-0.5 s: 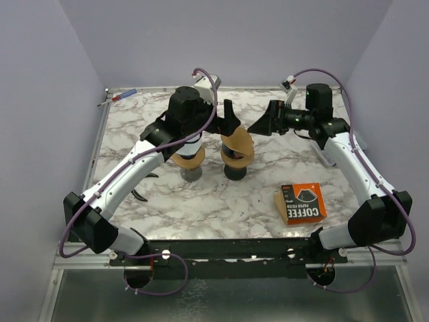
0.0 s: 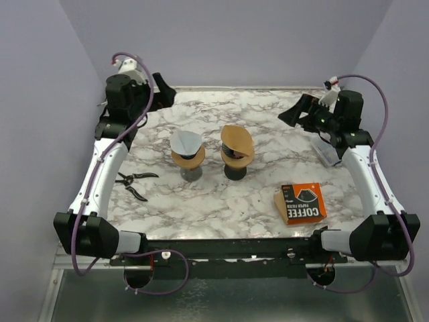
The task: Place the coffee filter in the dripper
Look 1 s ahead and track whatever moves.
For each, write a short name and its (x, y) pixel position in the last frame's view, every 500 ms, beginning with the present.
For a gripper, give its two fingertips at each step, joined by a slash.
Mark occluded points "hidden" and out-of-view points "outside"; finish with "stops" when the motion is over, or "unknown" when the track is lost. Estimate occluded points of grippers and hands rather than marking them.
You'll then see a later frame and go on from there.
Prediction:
robot's left gripper: (154, 95)/(176, 91) (123, 150)/(142, 139) (131, 164)/(151, 156)
robot's right gripper: (279, 116)/(295, 120) (309, 158)/(329, 170) (315, 160)/(336, 171)

